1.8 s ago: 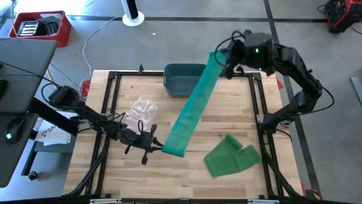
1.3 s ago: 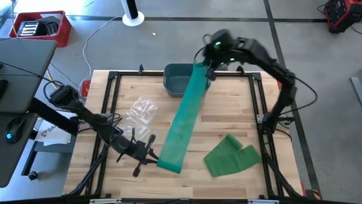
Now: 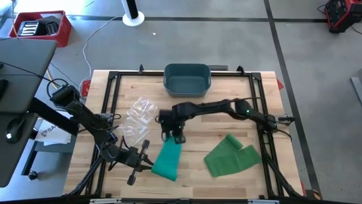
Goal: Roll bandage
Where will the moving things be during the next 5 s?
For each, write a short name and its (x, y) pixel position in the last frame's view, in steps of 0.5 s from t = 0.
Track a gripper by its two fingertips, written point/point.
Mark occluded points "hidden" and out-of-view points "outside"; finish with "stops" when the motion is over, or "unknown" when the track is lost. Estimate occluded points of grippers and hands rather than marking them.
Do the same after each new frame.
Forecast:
teal elastic bandage: (168, 160) (169, 159) (172, 150) (171, 132) (165, 121) (162, 118) (163, 116) (166, 113) (169, 111) (171, 111) (172, 111)
robot's left gripper: (159, 169)/(159, 169) (160, 165)/(160, 165) (167, 145)/(167, 145) (168, 119)/(168, 119) (161, 102)/(161, 102) (157, 98)/(157, 98) (159, 101)/(159, 101) (157, 103)/(157, 103) (156, 108)/(156, 108) (159, 110)/(159, 110) (155, 97)/(155, 97)
robot's right gripper: (176, 137)/(175, 133) (197, 142)/(196, 138) (209, 151)/(207, 146) (203, 151)/(202, 147) (182, 146)/(181, 143) (167, 143)/(166, 140) (167, 143)/(165, 139) (174, 134)/(174, 134) (194, 123)/(194, 123) (186, 116)/(186, 116) (189, 130)/(189, 130)

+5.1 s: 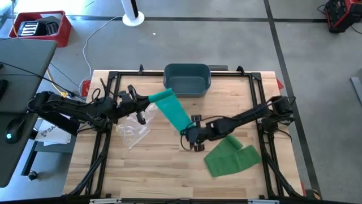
teal elastic bandage: (173, 111) (177, 114) (181, 117) (185, 121) (186, 128) (185, 126) (186, 119) (191, 124) (189, 139) (187, 149) (184, 155)
robot's left gripper: (156, 97)/(156, 97) (155, 96)/(155, 96) (158, 101)/(158, 101) (167, 102)/(167, 102) (166, 97)/(166, 97) (167, 103)/(167, 103) (175, 125)/(175, 125) (178, 147)/(178, 147) (176, 157)/(176, 157) stops
robot's right gripper: (189, 134)/(189, 134) (193, 150)/(193, 150) (199, 134)/(199, 134) (200, 145)/(200, 145) (203, 165)/(203, 165) (201, 155)/(201, 155) (199, 106)/(199, 106) (202, 90)/(202, 90) (198, 114)/(198, 114) (196, 132)/(196, 131) (194, 136)/(193, 129)

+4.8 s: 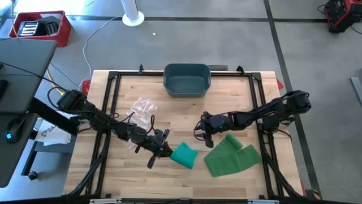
teal elastic bandage: (184, 156) (183, 153) (181, 150) (181, 149) (182, 149) (184, 148) (187, 152) (190, 159) (187, 150) stops
robot's left gripper: (177, 157)/(177, 157) (177, 149)/(177, 149) (175, 145)/(175, 145) (175, 144)/(175, 145) (175, 145)/(175, 145) (173, 143)/(173, 144) (169, 141)/(168, 143) (163, 152)/(162, 154) (165, 146)/(165, 153) (176, 140)/(176, 148) (178, 140)/(178, 148)
robot's right gripper: (194, 135)/(194, 130) (193, 143)/(192, 136) (194, 152)/(194, 144) (190, 149)/(191, 142) (190, 149)/(190, 147) (193, 147)/(193, 147) (201, 148)/(201, 148) (200, 155)/(200, 155) (199, 144)/(199, 144) stops

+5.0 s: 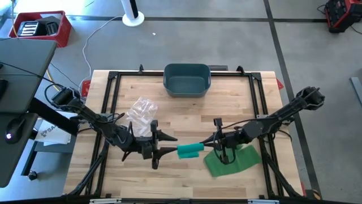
teal elastic bandage: (189, 150) (189, 150) (189, 149) (190, 146) (191, 146) (189, 144) (189, 141) (189, 139) (186, 138) (184, 142) (180, 128)
robot's left gripper: (178, 140)/(178, 148) (178, 141)/(178, 148) (179, 141)/(178, 149) (182, 137)/(182, 145) (184, 133)/(185, 141) (185, 133)/(185, 141) (183, 131)/(184, 135) (183, 131)/(183, 133) (179, 127)/(179, 127) (180, 138)/(180, 138) (174, 111)/(174, 111)
robot's right gripper: (200, 144)/(200, 144) (200, 144)/(200, 144) (200, 144)/(200, 144) (200, 142)/(200, 142) (200, 143)/(200, 143) (199, 138)/(199, 138) (199, 140)/(199, 140) (200, 135)/(200, 134) (203, 142)/(203, 134) (203, 154)/(202, 146) (197, 153)/(196, 145)

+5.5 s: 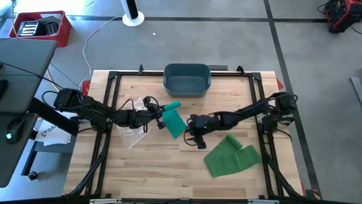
robot's left gripper: (167, 106)/(167, 106) (167, 106)/(167, 106) (161, 101)/(161, 101) (156, 97)/(156, 97) (161, 107)/(161, 108) (161, 108)/(162, 108) (161, 108)/(161, 108) (162, 108)/(162, 108) (156, 104)/(157, 104) (156, 105)/(156, 105) (160, 112)/(161, 112)
robot's right gripper: (186, 140)/(185, 133) (180, 134)/(179, 130) (187, 137)/(187, 137) (195, 150)/(195, 150) (193, 146)/(193, 146) (190, 141)/(190, 139) (189, 146)/(187, 142) (178, 130)/(178, 129) (183, 138)/(183, 138) (187, 141)/(187, 141) (184, 134)/(184, 134)

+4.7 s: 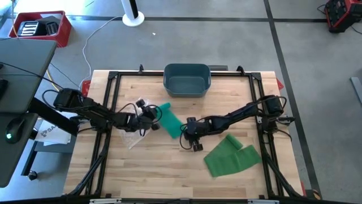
teal elastic bandage: (170, 120) (170, 121) (170, 122) (171, 123) (172, 121) (176, 120) (182, 121) (187, 122) (187, 129) (183, 140) (181, 148)
robot's left gripper: (158, 108)/(159, 108) (160, 112)/(161, 112) (160, 111)/(161, 112) (160, 110)/(160, 111) (155, 105)/(155, 106) (157, 107)/(157, 107) (169, 120)/(169, 120) (176, 135)/(176, 135) (177, 139)/(177, 139) (177, 142)/(177, 142) (175, 149)/(175, 149)
robot's right gripper: (185, 137)/(185, 137) (182, 136)/(182, 134) (180, 136)/(179, 132) (181, 136)/(181, 136) (187, 137)/(187, 137) (195, 135)/(195, 135) (199, 117)/(199, 117) (196, 99)/(196, 99) (195, 111)/(195, 111) (188, 130)/(188, 130) (189, 144)/(188, 139)

